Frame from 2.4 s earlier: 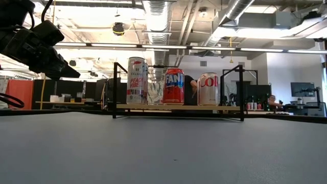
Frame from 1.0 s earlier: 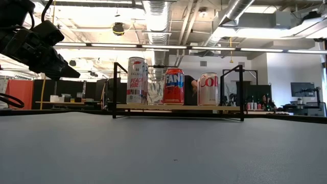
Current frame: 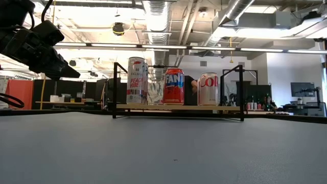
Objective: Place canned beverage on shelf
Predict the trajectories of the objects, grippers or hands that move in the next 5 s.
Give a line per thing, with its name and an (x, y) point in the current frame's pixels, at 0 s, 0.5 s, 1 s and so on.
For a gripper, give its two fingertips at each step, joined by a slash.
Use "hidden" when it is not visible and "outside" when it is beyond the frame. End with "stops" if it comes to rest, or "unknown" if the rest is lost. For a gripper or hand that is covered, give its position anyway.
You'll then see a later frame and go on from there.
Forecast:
silver Diet Coke can: hidden hidden hidden hidden hidden hidden hidden hidden (315, 68) (269, 74) (238, 81)
robot's right gripper: outside outside outside outside outside outside outside outside outside (283, 62)/(270, 66) (243, 74)/(235, 75)

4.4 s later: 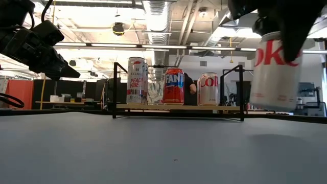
silver Diet Coke can: (276, 72) (240, 80) (232, 82) (223, 83) (222, 97) stops
robot's right gripper: (291, 59)/(277, 64) (251, 71)/(242, 73) (240, 75)/(232, 79) (234, 74)/(223, 79) (231, 90)/(220, 92) (231, 93)/(222, 94) (243, 92)/(229, 92) (262, 68)/(247, 72) (270, 46)/(260, 59) (248, 74)/(248, 81) (248, 73)/(244, 78)

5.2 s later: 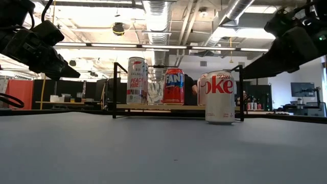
silver Diet Coke can: (220, 97) (220, 97) (220, 97) (220, 97) (220, 97) (220, 91) (220, 85) (217, 79) (214, 76) (212, 80) (210, 87)
robot's right gripper: (242, 72)/(240, 77) (233, 82)/(236, 81) (225, 87)/(229, 86) (216, 80)/(220, 82) (211, 77)/(215, 82) (202, 87)/(207, 89) (209, 76)/(211, 78) (207, 67)/(207, 72) (203, 64)/(204, 68) (200, 75)/(204, 79) (199, 77)/(203, 80)

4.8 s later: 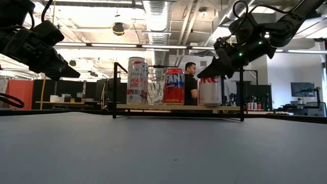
robot's right gripper: (199, 77)/(203, 80) (198, 76)/(203, 79) (199, 78)/(204, 80) (199, 78)/(204, 81) (198, 77)/(203, 79) (194, 68)/(200, 71) (193, 54)/(197, 59) (197, 57)/(197, 58) (192, 72)/(192, 72) (203, 77)/(203, 77) (213, 78)/(213, 78)

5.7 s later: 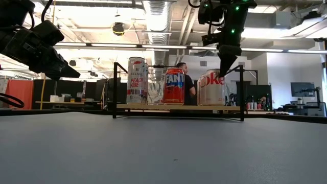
robot's right gripper: (221, 76)/(221, 76) (225, 75)/(225, 75) (229, 73)/(229, 73) (224, 75)/(224, 75) (221, 75)/(221, 75) (219, 67)/(219, 67) (216, 59)/(216, 59) (208, 72)/(208, 72) (209, 77)/(209, 77) (215, 79)/(215, 79) (223, 81)/(223, 81)

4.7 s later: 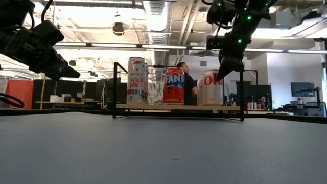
robot's right gripper: (217, 80)/(217, 80) (229, 83)/(229, 83) (228, 82)/(228, 82) (224, 81)/(224, 81) (216, 69)/(216, 69) (229, 27)/(229, 27) (242, 17)/(242, 17) (274, 13)/(274, 13) (271, 35)/(271, 35) (268, 70)/(268, 70) (275, 72)/(275, 72)

